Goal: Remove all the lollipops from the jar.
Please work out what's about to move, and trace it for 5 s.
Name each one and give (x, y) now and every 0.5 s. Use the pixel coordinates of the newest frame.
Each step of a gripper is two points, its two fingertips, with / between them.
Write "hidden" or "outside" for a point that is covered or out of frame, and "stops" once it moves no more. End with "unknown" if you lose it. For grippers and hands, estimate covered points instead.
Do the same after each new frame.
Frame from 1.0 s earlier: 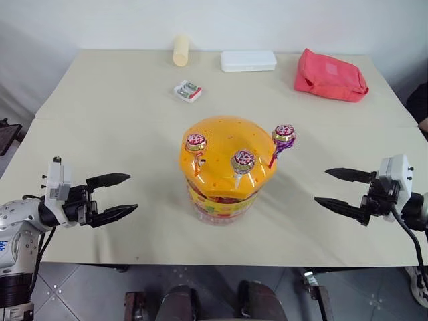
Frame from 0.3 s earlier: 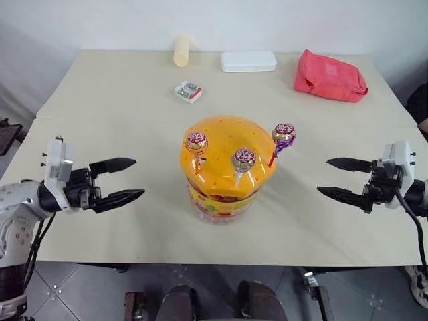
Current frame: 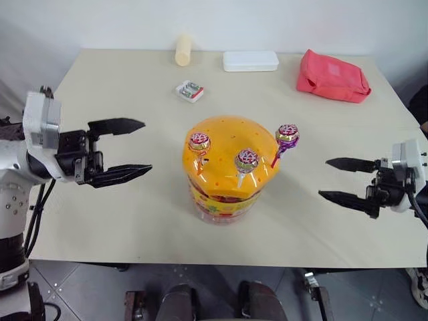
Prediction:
orange lollipop: (199, 150) (199, 149) (200, 148) (188, 91) (142, 87) (94, 158) (80, 176) (79, 177) (76, 178) hidden hidden
purple lollipop: (285, 142) (284, 142) (287, 143) (284, 139) (280, 142) (282, 141) (280, 140) (279, 140) (276, 140) (276, 137) (332, 45)
white lollipop: (245, 166) (245, 166) (247, 165) (239, 154) (233, 157) (234, 158) (234, 157) (233, 157) (230, 157) (233, 154) (243, 155)
left gripper: (145, 124)/(152, 167) (202, 132)/(190, 192) (212, 157)/(207, 173) (199, 106)/(200, 111) (149, 98)/(151, 102) (98, 162)/(99, 164) (93, 152)/(102, 160) (112, 108)/(130, 129) (132, 134)/(126, 178) (136, 142)/(128, 187) (132, 138)/(124, 184)
right gripper: (325, 162)/(318, 192) (331, 154)/(327, 199) (337, 152)/(327, 195) (344, 146)/(333, 188) (343, 138)/(334, 181) (331, 136)/(324, 176) (323, 136)/(318, 175) (311, 132)/(307, 174) (273, 122)/(268, 171) (258, 142)/(258, 148) (314, 50)/(312, 57)

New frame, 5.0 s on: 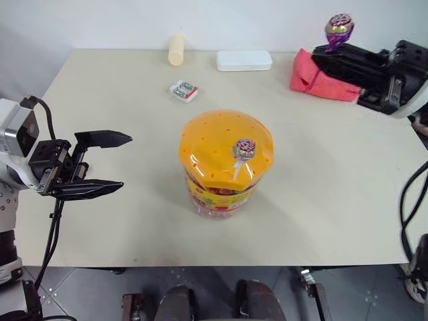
purple lollipop: (332, 45) (344, 94) (345, 143) (345, 181) (345, 181) (345, 181) (345, 181) (345, 181) (339, 177) stops
white lollipop: (243, 155) (237, 155) (237, 155) (236, 154) (236, 154) (236, 154) (241, 120) (331, 77) (356, 138) (364, 160) (362, 160)
candy jar with orange lid: (224, 162) (224, 162) (223, 162) (223, 162) (223, 162) (223, 162) (220, 159) (219, 162) (212, 163) stops
left gripper: (132, 138)/(124, 184) (134, 139)/(125, 183) (135, 139)/(126, 184) (136, 139)/(126, 183) (139, 135)/(130, 178) (141, 140)/(131, 185) (138, 141)/(129, 187) (132, 143)/(123, 188) (132, 148)/(125, 191) (133, 153)/(130, 190) (130, 153)/(134, 183)
right gripper: (314, 50)/(312, 57) (339, 92)/(330, 99) (349, 130)/(332, 140) (348, 143)/(328, 161) (265, 132)/(264, 180) (221, 152)/(226, 185) (222, 126)/(222, 133) (318, 84)/(316, 88) (350, 141)/(348, 144) (364, 156)/(353, 161) (369, 149)/(346, 159)

